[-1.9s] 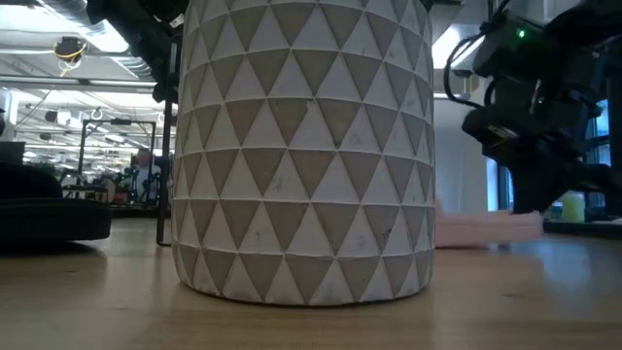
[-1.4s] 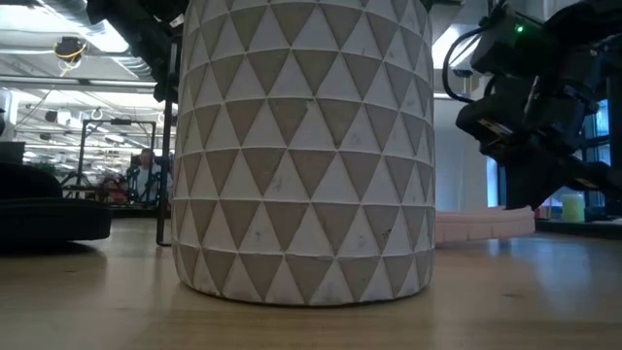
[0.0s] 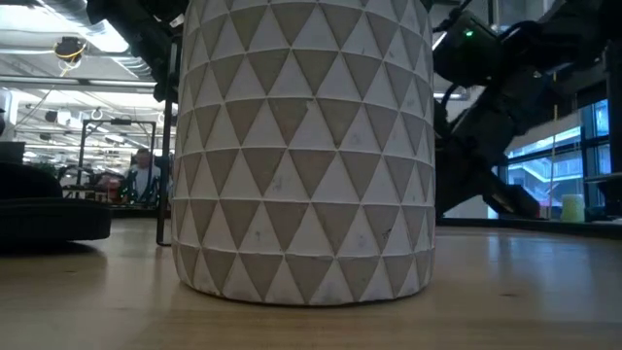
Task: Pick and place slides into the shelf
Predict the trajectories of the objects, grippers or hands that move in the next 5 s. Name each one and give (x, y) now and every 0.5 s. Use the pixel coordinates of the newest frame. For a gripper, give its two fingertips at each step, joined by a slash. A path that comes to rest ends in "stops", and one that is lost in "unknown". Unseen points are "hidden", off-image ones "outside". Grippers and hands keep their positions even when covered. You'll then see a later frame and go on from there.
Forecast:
robot's left gripper: (209, 114)/(215, 106) (209, 114)/(215, 107) (209, 114)/(215, 107) (209, 114)/(215, 107) (209, 114)/(216, 106) (214, 110)/(222, 100) (215, 110)/(223, 98) (185, 81)/(194, 74) (103, 93)/(112, 91) (12, 111)/(22, 119) outside
robot's right gripper: (412, 214)/(414, 215) (397, 223)/(398, 224) (388, 215)/(409, 231) (413, 180)/(440, 200) (398, 119)/(412, 137) (399, 117)/(405, 129) stops

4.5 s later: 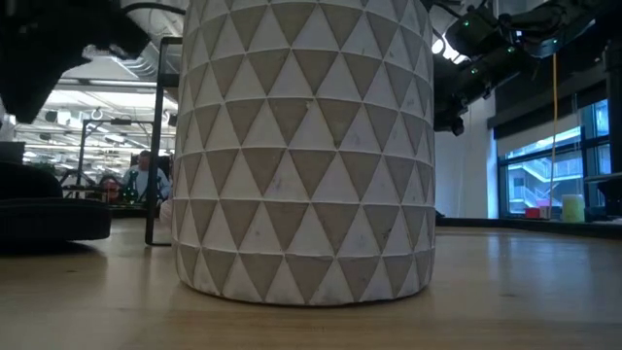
black slide sandal: (39, 208) (39, 208) (37, 208) (24, 204) (14, 163) (47, 83) (143, 26) hidden hidden hidden hidden
robot's left gripper: (12, 111)/(22, 119) outside outside outside outside outside (137, 34)/(138, 34) (217, 59)/(217, 59) (259, 70)/(259, 70) (293, 46)/(293, 46) (303, 48)/(303, 48)
robot's right gripper: (398, 120)/(404, 131) (398, 120)/(404, 131) (398, 120)/(404, 131) (398, 120)/(404, 131) (397, 118)/(404, 130) (396, 116)/(402, 128) (393, 112)/(399, 124) (391, 107)/(397, 120) (386, 81)/(390, 103) (371, 30)/(371, 56) (367, 17)/(368, 42)

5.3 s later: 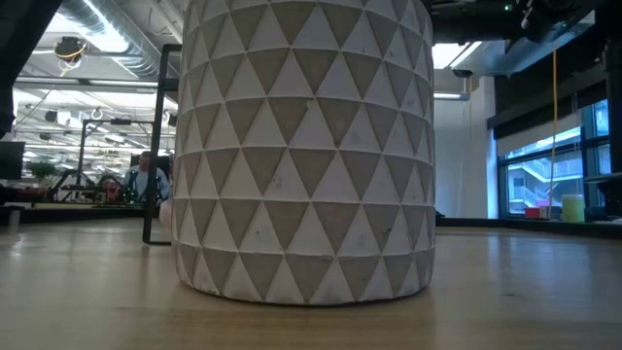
robot's left gripper: (306, 45)/(306, 45) (324, 48)/(324, 48) (330, 43)/(330, 43) (329, 40)/(329, 40) (330, 37)/(332, 39) (329, 32)/(338, 38) (320, 15)/(332, 27) (278, 13)/(290, 12) (265, 26)/(276, 19) (244, 45)/(254, 34) (226, 67)/(236, 57)
robot's right gripper: (366, 16)/(368, 41) (366, 19)/(368, 44) (352, 29)/(354, 54) (351, 25)/(353, 45) (351, 33)/(352, 41) (350, 33)/(351, 41) (352, 27)/(353, 35) (353, 32)/(353, 40) (370, 38)/(370, 43) (346, 48)/(346, 54) (349, 81)/(348, 88)

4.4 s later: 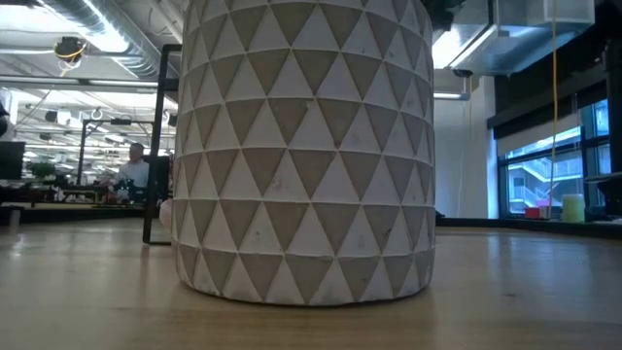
robot's left gripper: (250, 40)/(261, 29) (227, 66)/(237, 56) (224, 70)/(235, 61) (225, 70)/(236, 60) (220, 76)/(231, 66) (220, 76)/(231, 66) (220, 76)/(231, 66) (220, 76)/(231, 66) (220, 76)/(231, 66) (220, 76)/(231, 66) (216, 80)/(226, 71)
robot's right gripper: (353, 51)/(352, 56) (348, 74)/(347, 80) (351, 82)/(349, 89) (347, 81)/(346, 88) (345, 82)/(345, 89) (346, 98)/(346, 105) (347, 95)/(346, 112) (351, 122)/(351, 137) (344, 86)/(344, 98) (361, 40)/(366, 57) (372, 39)/(384, 48)

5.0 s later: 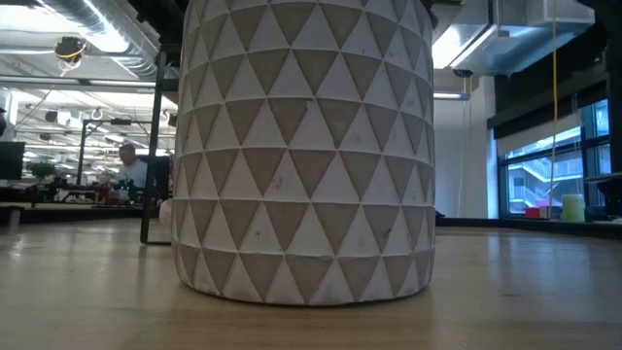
robot's right gripper: (372, 39)/(384, 48) (366, 18)/(382, 25) (379, 56)/(393, 65) (360, 97)/(372, 113) (363, 107)/(376, 123) (359, 114)/(372, 130) (358, 121)/(365, 131) (356, 117)/(356, 117) (356, 114)/(356, 114) (357, 105)/(357, 105) (356, 102)/(356, 102)

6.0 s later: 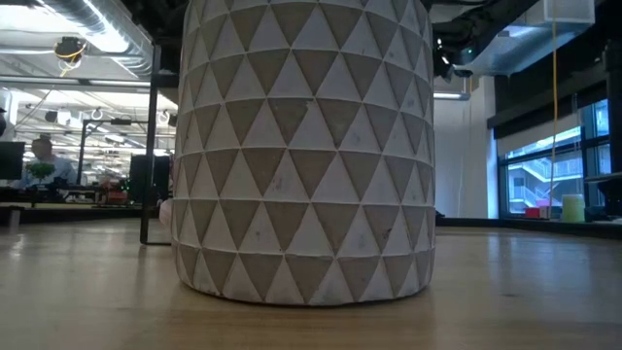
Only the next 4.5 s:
robot's left gripper: (209, 86)/(215, 79) (208, 87)/(214, 80) (208, 87)/(214, 80) (208, 87)/(214, 80) (202, 91)/(210, 83) (195, 65)/(202, 56) (97, 69)/(95, 63) outside outside outside
robot's right gripper: (341, 125)/(341, 125) (344, 131)/(345, 131) (343, 129)/(348, 134) (340, 121)/(352, 134) (358, 80)/(367, 96) (386, 94)/(394, 104) (387, 95)/(395, 103) (379, 84)/(386, 91) stops

